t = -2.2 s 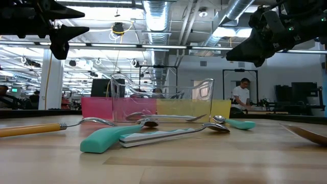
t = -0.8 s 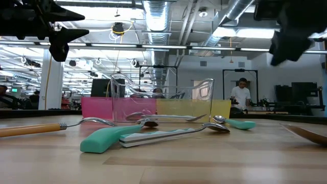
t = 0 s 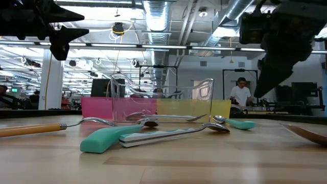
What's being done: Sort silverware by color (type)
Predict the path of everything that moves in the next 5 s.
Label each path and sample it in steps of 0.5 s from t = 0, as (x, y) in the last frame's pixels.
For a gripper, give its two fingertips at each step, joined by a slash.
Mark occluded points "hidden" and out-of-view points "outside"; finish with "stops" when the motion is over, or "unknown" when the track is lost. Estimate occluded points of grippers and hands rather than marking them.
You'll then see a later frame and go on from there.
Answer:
green-handled spoon: (235, 123) (235, 123) (235, 123) (235, 123) (235, 123) (237, 123) (240, 123) (245, 123) (252, 124) (270, 101) (224, 58)
clear plastic bin: (162, 101) (162, 101) (162, 101) (162, 101) (162, 101) (162, 101) (162, 101) (153, 101) stops
robot's left gripper: (88, 31)/(84, 20) (82, 37)/(75, 28) (85, 55)/(82, 48) (86, 57)/(84, 52) (85, 59)/(82, 53) (85, 60)/(83, 53) (85, 61)/(83, 54) (85, 61)/(84, 55) (85, 61)/(83, 55) stops
robot's right gripper: (260, 89)/(258, 97) (253, 88)/(251, 95) (246, 88)/(246, 94) (233, 89)/(237, 92) (230, 88)/(236, 93) (232, 105)/(242, 107) (227, 124)/(236, 124) (237, 128)/(241, 128) (247, 127)/(251, 127) (254, 102)/(258, 103) (221, 59)/(224, 60)

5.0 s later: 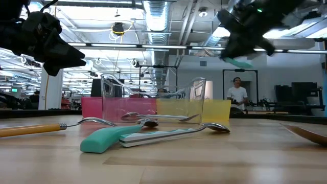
green-handled spoon: (224, 58) (184, 36) (148, 43) (132, 65) (131, 81) (136, 90) (138, 96) (138, 96) hidden hidden hidden
robot's right gripper: (221, 59)/(224, 60) (180, 32)/(181, 33) (145, 38)/(146, 39) (121, 64)/(122, 65) (128, 80)/(129, 80) (130, 93)/(131, 93) (130, 91)/(132, 92) (131, 92)/(133, 93) (131, 96)/(134, 96) stops

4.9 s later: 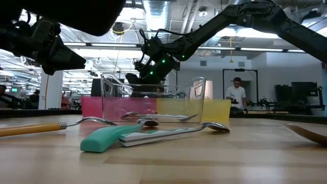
robot's right gripper: (132, 97)/(135, 97) (130, 95)/(135, 96) (133, 65)/(138, 66) (158, 29)/(162, 32) (207, 0)/(207, 10) outside/(279, 11) (322, 19)/(310, 26) (291, 43)/(288, 44) (294, 92)/(290, 96) (314, 83)/(306, 93) outside

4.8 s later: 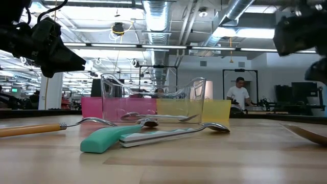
white-handled spoon: (310, 135) (310, 135) (306, 133) (298, 117) (290, 100) (273, 77) (242, 45) (200, 29) (165, 37) (149, 70) (152, 86)
robot's right gripper: outside outside outside outside (325, 117)/(322, 118) (294, 79)/(291, 80) (251, 44)/(249, 46) (198, 30)/(197, 31) (159, 34)/(159, 34) (142, 69)/(142, 69) (148, 85)/(148, 86)

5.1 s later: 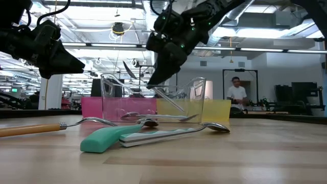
white-handled spoon: (154, 88) (153, 97) (153, 106) (152, 114) stops
robot's right gripper: (148, 87)/(148, 87) (151, 91)/(151, 92) (149, 90)/(149, 90) (149, 90)/(150, 91) (148, 83)/(149, 86) (161, 59)/(161, 64) outside/(199, 11) outside outside outside outside

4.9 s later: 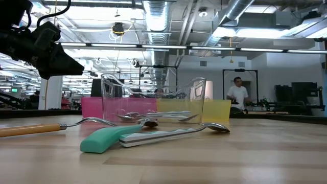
robot's right gripper: outside outside outside outside outside outside outside outside outside outside (290, 100)/(288, 100)

